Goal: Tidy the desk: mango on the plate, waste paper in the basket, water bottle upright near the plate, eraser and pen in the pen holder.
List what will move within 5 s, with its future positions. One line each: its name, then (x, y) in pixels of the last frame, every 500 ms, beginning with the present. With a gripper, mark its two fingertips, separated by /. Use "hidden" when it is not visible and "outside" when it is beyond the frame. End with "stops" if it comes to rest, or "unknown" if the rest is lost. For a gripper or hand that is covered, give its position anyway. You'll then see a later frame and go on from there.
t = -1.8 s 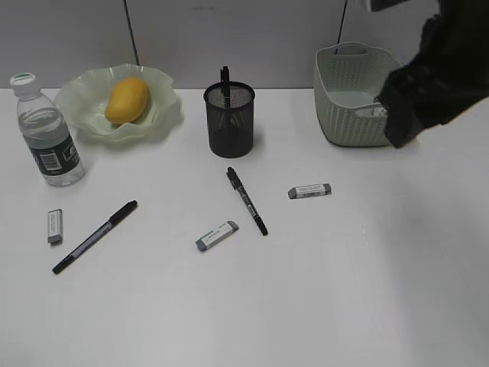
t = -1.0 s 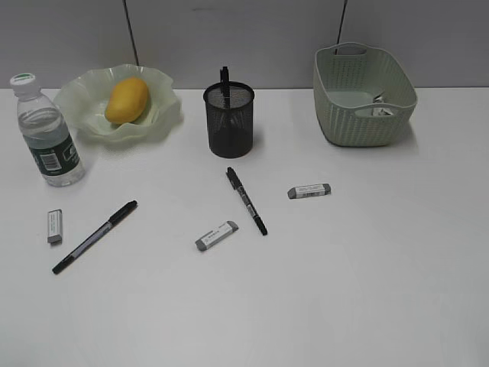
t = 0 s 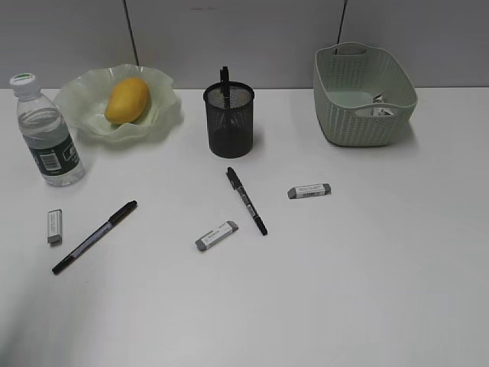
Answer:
black marker pen: (95, 237) (95, 237) (95, 237) (95, 237) (94, 237) (94, 237) (92, 237) (89, 230) (128, 153) (183, 82) (222, 53)
robot's left gripper: outside (34, 123)/(70, 135) (85, 180)/(114, 193) (101, 196)/(129, 207) (105, 213)/(129, 225) (111, 212)/(124, 220) (107, 208)/(118, 213) (109, 209)/(116, 213) (133, 135)/(141, 137) (187, 2)/(195, 1) (221, 21)/(228, 20)

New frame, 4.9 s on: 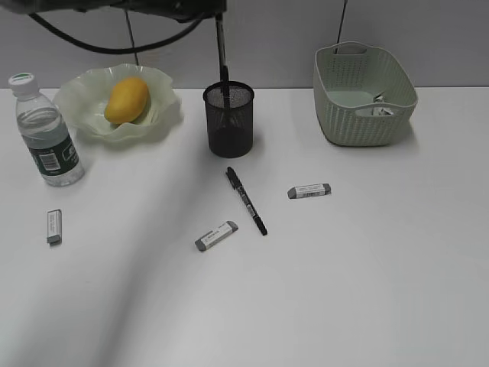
black marker pen: (221, 44) (226, 79) (231, 108) stops
robot's left gripper: (217, 6)/(224, 5) (219, 46)/(236, 44) (202, 29)/(229, 30) (136, 89)/(169, 99) (70, 97)/(108, 108) outside outside stops
robot's right gripper: outside outside outside outside outside outside outside outside outside (371, 165)/(411, 152) (256, 143)/(290, 133)

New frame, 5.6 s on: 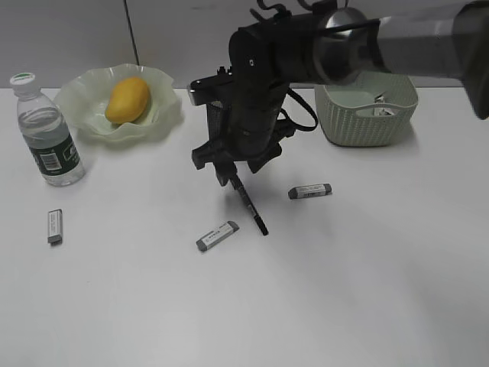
black marker pen: (247, 201) (245, 193) (242, 175) (239, 157) (221, 85) (219, 69) (229, 94) (236, 112) stops
robot's right gripper: (222, 179)/(249, 169) (226, 183)/(250, 173) (229, 184)/(245, 178) (228, 167)/(236, 164) (195, 29)/(204, 26) (199, 11)/(207, 8) (200, 52)/(208, 49) (197, 61)/(220, 51) (240, 57)/(267, 44) (319, 34)/(356, 27) (456, 101)/outside

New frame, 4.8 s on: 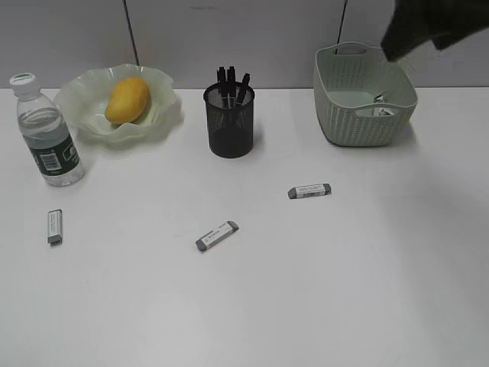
grey eraser in white sleeve: (55, 227) (55, 227) (55, 227) (55, 227) (55, 227) (55, 227) (55, 227) (55, 227) (55, 227) (53, 235) (93, 171)
robot's left gripper: outside outside outside outside outside (2, 213)/(39, 201) (22, 234)/(57, 220) (36, 233)/(67, 219) (47, 226)/(62, 220) (46, 229)/(57, 225) (83, 189)/(94, 185)
robot's right gripper: (389, 47)/(434, 38) outside outside outside stops

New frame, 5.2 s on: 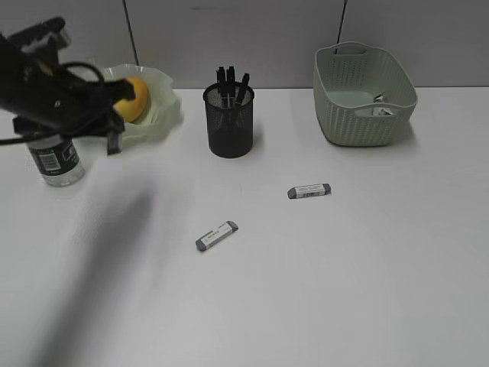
grey eraser in white sleeve: (114, 138) (159, 107) (204, 76) (225, 97) (228, 139) stops
robot's left gripper: (111, 126)/(121, 122) (158, 25)/(167, 20) (205, 47)/(213, 44) (223, 70)/(232, 70) (214, 70)/(237, 68) (159, 61)/(194, 61) (73, 97)/(116, 106) outside outside outside outside

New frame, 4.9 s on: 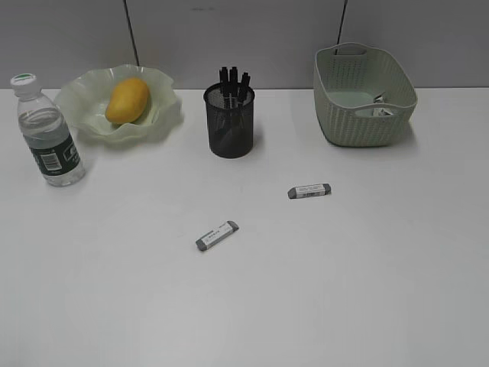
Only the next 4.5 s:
grey eraser in white sleeve: (309, 191) (309, 191) (309, 191) (309, 191) (309, 191) (309, 191) (309, 191) (303, 166) (278, 117) (239, 68)
robot's right gripper: outside outside (413, 162)/(461, 165) (319, 149)/(357, 157) (292, 172)/(323, 187) (295, 182)/(321, 200) (305, 184)/(327, 201) (312, 181)/(321, 186) (277, 104)/(287, 107) (230, 41)/(240, 42)

